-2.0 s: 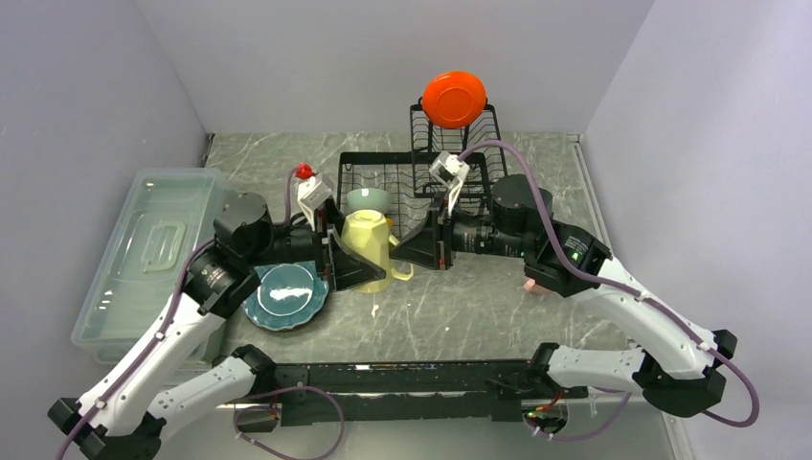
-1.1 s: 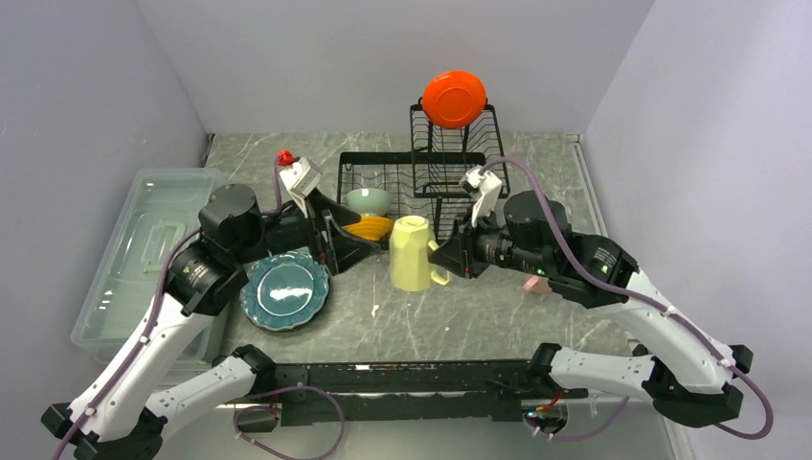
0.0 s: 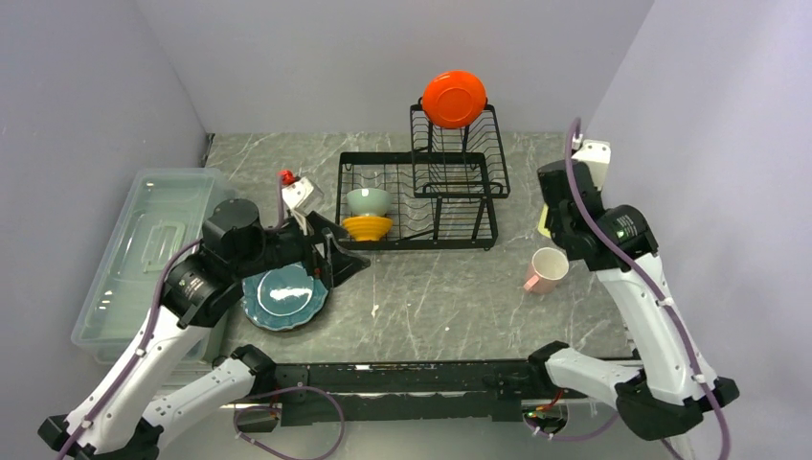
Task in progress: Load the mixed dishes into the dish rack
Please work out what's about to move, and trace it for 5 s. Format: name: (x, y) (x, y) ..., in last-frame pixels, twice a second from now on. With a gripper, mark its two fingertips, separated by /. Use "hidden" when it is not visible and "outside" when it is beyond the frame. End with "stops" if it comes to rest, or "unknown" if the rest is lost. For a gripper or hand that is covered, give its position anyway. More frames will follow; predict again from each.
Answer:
pale yellow mug: (557, 211) (558, 196) (554, 184) (528, 179) (510, 178) (492, 176) (483, 178) (481, 181) (476, 187) (469, 192) (469, 188)
robot's left gripper: (347, 232)/(369, 260) (344, 243)/(366, 271) (338, 252)/(361, 279) (331, 251)/(356, 278) stops
robot's right gripper: (566, 213)/(570, 213) (566, 199)/(570, 200) (562, 187)/(566, 189) (534, 183)/(537, 183) (518, 181)/(521, 181) (495, 181)/(498, 181) (489, 182)/(492, 182) (488, 183)/(491, 183) (481, 205)/(483, 205) (474, 204)/(476, 204) (474, 201)/(477, 201)

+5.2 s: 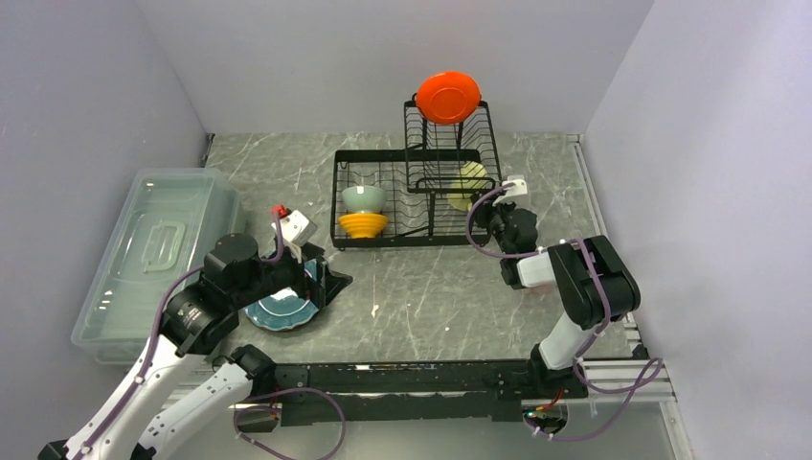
pale yellow mug: (468, 186) (466, 183) (465, 182) (464, 182) (463, 181) (462, 181) (461, 180) (461, 180) (461, 180) (459, 175) (456, 164)
robot's right gripper: (473, 196)/(476, 195) (468, 188)/(471, 188) (467, 189)/(471, 188) (466, 191)/(471, 191) (465, 193)/(472, 192) (469, 194)/(478, 193) (499, 187)/(500, 187) (485, 172)/(485, 172) (470, 186)/(470, 186) (462, 173)/(462, 173) (457, 178)/(457, 178)

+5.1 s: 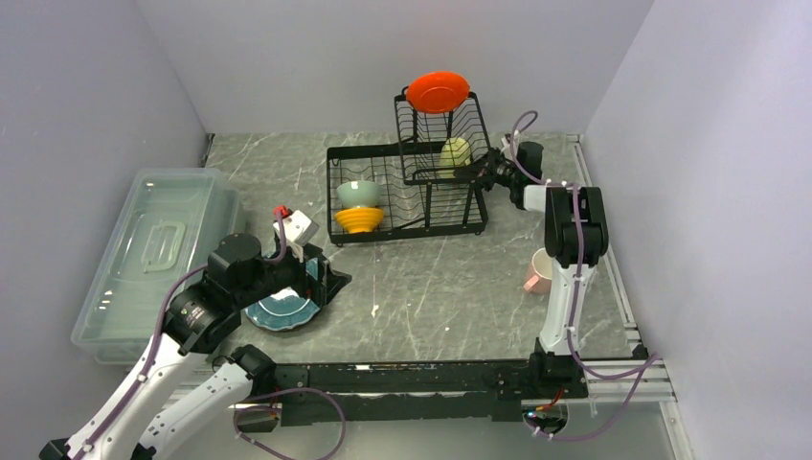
pale yellow mug: (455, 160) (455, 160) (455, 160) (455, 160) (455, 160) (455, 160) (455, 160) (455, 160) (457, 160) (476, 165) (480, 173)
black wire dish rack: (412, 175) (412, 175) (412, 175) (412, 175) (412, 175) (412, 175) (412, 175) (412, 175) (414, 175) (429, 169) (428, 168)
red-orange plate: (438, 93) (438, 93) (438, 93) (438, 93) (438, 93) (438, 93) (438, 93) (438, 93) (439, 93) (470, 95) (477, 101)
pale green bowl: (359, 194) (359, 194) (359, 194) (359, 194) (359, 194) (359, 194) (359, 194) (359, 194) (359, 194) (375, 174) (377, 163)
yellow-orange bowl: (359, 219) (359, 219) (359, 219) (359, 219) (359, 219) (359, 219) (359, 219) (359, 219) (359, 219) (367, 195) (363, 181)
robot's right gripper: (453, 173)/(453, 173) (445, 174)/(445, 174) (473, 167)/(475, 170) (484, 188)/(490, 193) (474, 187)/(481, 190) (474, 190)/(481, 192) (483, 187)/(491, 189) (477, 201)/(482, 202) (482, 204)/(482, 204) (486, 214)/(486, 214) (477, 224)/(477, 224)

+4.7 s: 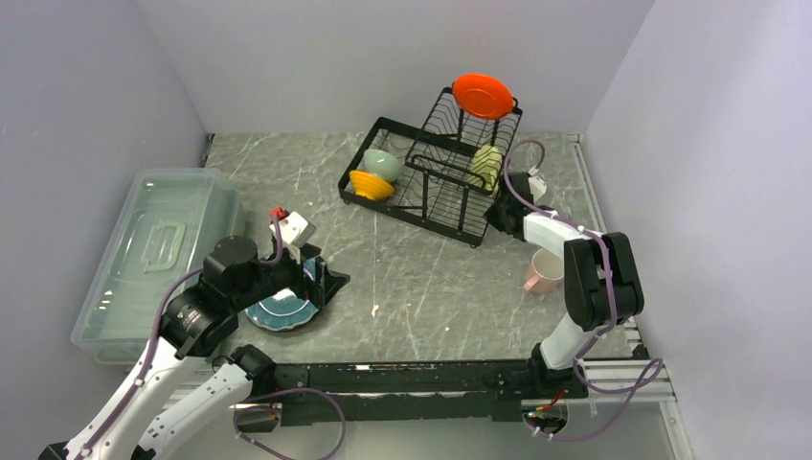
pale yellow mug: (485, 168) (476, 177) (467, 187) (466, 183) (462, 189) (457, 195) stops
black wire dish rack: (435, 166) (423, 170) (410, 173) (408, 170) (406, 173) (404, 176) stops
red-orange plate: (483, 97) (473, 105) (463, 113) (459, 107) (458, 113) (457, 118) stops
pale green bowl: (382, 165) (373, 161) (365, 156) stops
yellow-orange bowl: (370, 186) (358, 178) (345, 171) (344, 169) (342, 168) stops
robot's right gripper: (488, 218)/(488, 218) (465, 230)/(465, 230) (439, 240)/(440, 241) (439, 234)/(441, 235) (435, 238)/(436, 239) (424, 244)/(426, 245) (423, 243)/(432, 253) (429, 240)/(442, 254) (442, 233)/(458, 243) (496, 225)/(517, 234) (529, 240)/(551, 249)

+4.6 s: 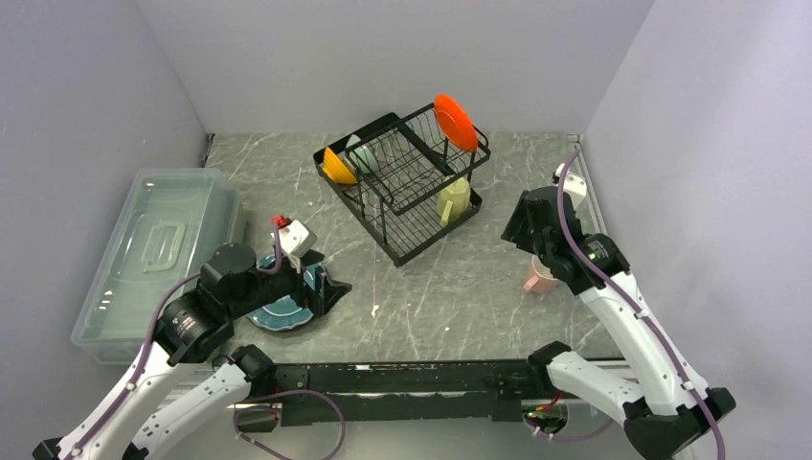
pink mug: (546, 271) (546, 271) (543, 269) (530, 262) (517, 255) (495, 246) (456, 234) (422, 243) (417, 245) (410, 248) (384, 259)
robot's left gripper: (324, 256)/(350, 284) (324, 257)/(350, 285) (323, 257)/(349, 285) (323, 257)/(349, 285) (323, 257)/(349, 285) (346, 263)/(369, 288) (363, 260)/(383, 274) (378, 251)/(389, 247) (378, 241)/(376, 233) (373, 247)/(369, 241) (381, 252)/(376, 245)
robot's right gripper: (510, 226)/(533, 235) (529, 245)/(551, 255) (525, 260)/(542, 268) (533, 265)/(533, 265) (528, 251)/(528, 252) (492, 233)/(492, 233) (468, 228)/(468, 228) (437, 241)/(437, 241) (429, 236)/(429, 236) (428, 246)/(428, 246) (399, 256)/(399, 255)

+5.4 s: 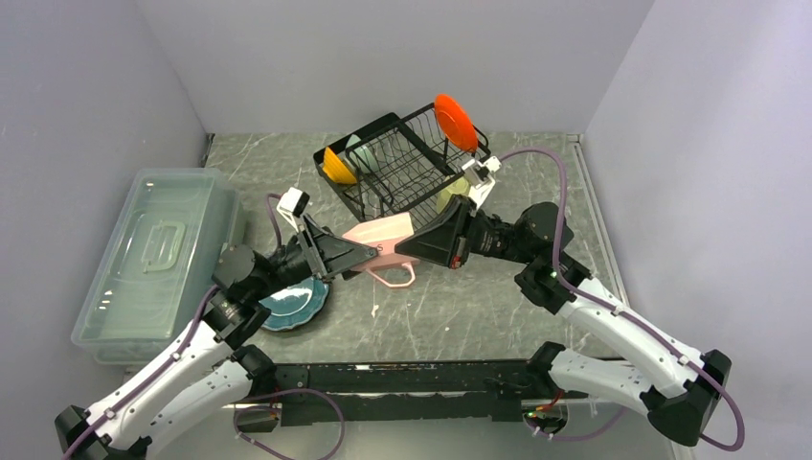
pink mug: (379, 245) (376, 252) (377, 255) (379, 257) (365, 258) (351, 259) (338, 268) (332, 273) stops
robot's left gripper: (382, 256)/(376, 251) (383, 256)/(377, 252) (384, 254)/(378, 251) (384, 257)/(380, 253) (375, 257)/(374, 252) (344, 267)/(355, 250) (325, 282)/(342, 257) (316, 287)/(334, 260) stops
robot's right gripper: (395, 244)/(395, 244) (389, 253)/(389, 252) (390, 254)/(390, 253) (393, 255)/(393, 244) (410, 254)/(415, 234) (389, 266)/(402, 240) (353, 311)/(361, 281) (340, 307)/(345, 283) (329, 302)/(331, 288) (330, 298)/(332, 286) (332, 287)/(333, 282)

